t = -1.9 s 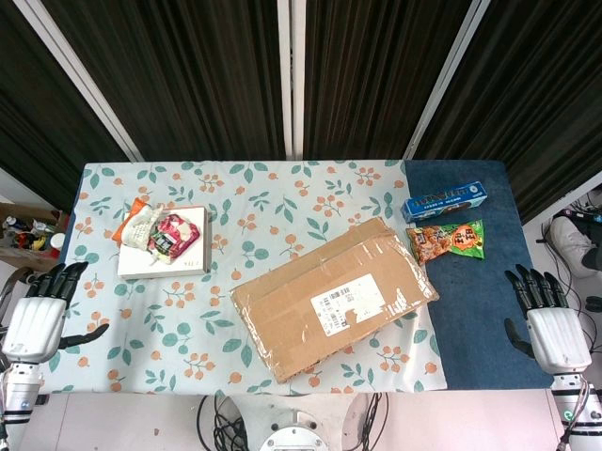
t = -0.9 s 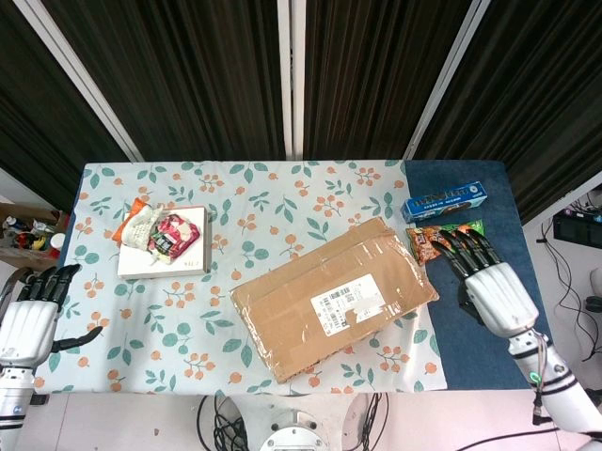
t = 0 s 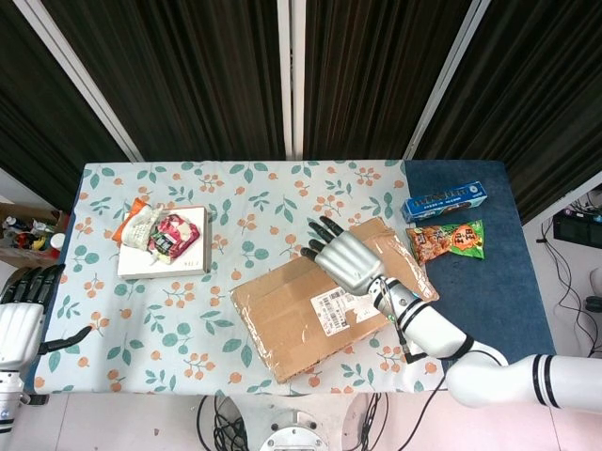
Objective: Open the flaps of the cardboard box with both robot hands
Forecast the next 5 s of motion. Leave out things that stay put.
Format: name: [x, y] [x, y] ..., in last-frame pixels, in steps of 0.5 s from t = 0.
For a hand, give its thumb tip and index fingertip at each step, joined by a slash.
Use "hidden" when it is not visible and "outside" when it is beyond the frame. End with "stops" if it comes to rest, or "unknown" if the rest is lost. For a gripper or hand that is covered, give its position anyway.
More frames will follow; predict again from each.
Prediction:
left robot hand: [91, 327]/[65, 265] [91, 327]/[66, 265] [92, 328]/[69, 265] [100, 327]/[79, 264] [103, 329]/[83, 265] [101, 331]/[79, 269] [100, 333]/[78, 270] [97, 333]/[75, 269] [89, 334]/[66, 271] [87, 334]/[61, 271] [78, 332]/[51, 269]
right robot hand: [323, 266]/[301, 251] [325, 268]/[313, 262] [346, 277]/[330, 267] [421, 330]/[381, 296] [466, 346]/[420, 297] [436, 328]/[392, 273] [382, 321]/[340, 269] [362, 322]/[322, 273] [354, 314]/[312, 265] [329, 276]/[289, 227] [314, 215]/[288, 163]

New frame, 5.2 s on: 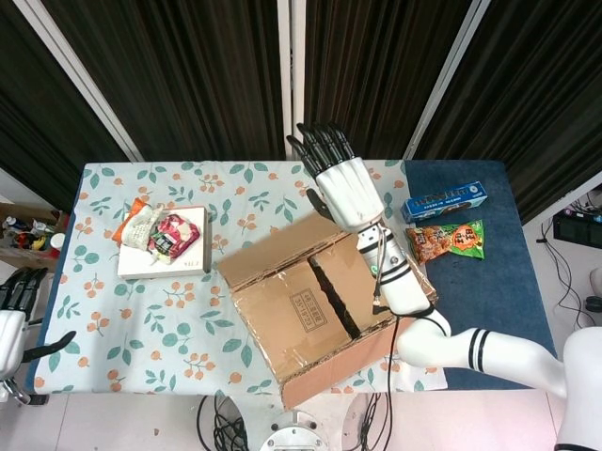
brown cardboard box: [329, 305] [332, 309] [332, 309] [332, 309] [333, 309] [335, 308] [336, 306] [344, 298] [338, 306] stops
left robot hand: [75, 332]/[47, 269] [87, 334]/[62, 271] [88, 336]/[64, 273] [86, 336]/[62, 273] [87, 336]/[63, 273] [90, 337]/[67, 274] [95, 337]/[75, 275] [103, 335]/[86, 272] [121, 324]/[111, 257] [192, 291]/[210, 233] [300, 321]/[326, 275]
right robot hand: [309, 191]/[288, 137] [357, 257]/[340, 244] [359, 303]/[345, 293] [347, 319]/[335, 303] [346, 320]/[333, 308] [356, 308]/[340, 297] [390, 285]/[375, 270] [468, 256]/[447, 241] [510, 248]/[476, 214] [544, 250]/[534, 185] [547, 263]/[568, 202]

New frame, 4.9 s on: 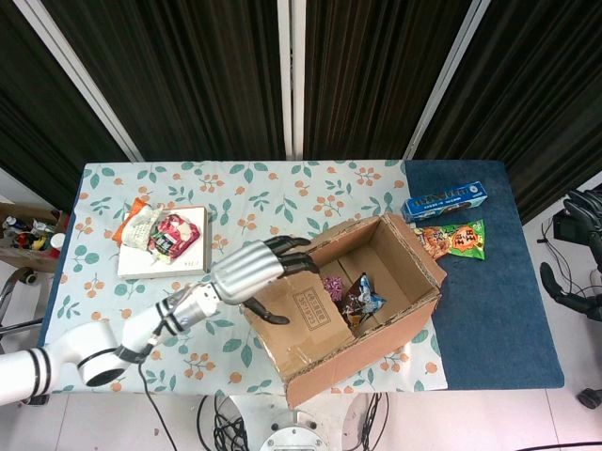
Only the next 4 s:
brown cardboard box: [337, 307] [337, 307] [337, 307] [332, 309] [327, 311] [326, 311] [318, 313] [325, 312] [325, 312]
left robot hand: [289, 321]/[319, 272] [345, 320]/[354, 284] [343, 335]/[346, 298] [338, 339]/[334, 303] [328, 336]/[317, 303] [283, 332]/[271, 298] [227, 339]/[209, 311] [180, 323]/[173, 293] [134, 319]/[114, 255]
right robot hand: [544, 264]/[565, 202] [562, 260]/[578, 201] [568, 258]/[586, 200] [569, 256]/[588, 199] [572, 255]/[589, 197] [572, 259]/[588, 202] [570, 258]/[586, 200] [540, 269]/[541, 215] [529, 308]/[519, 263]

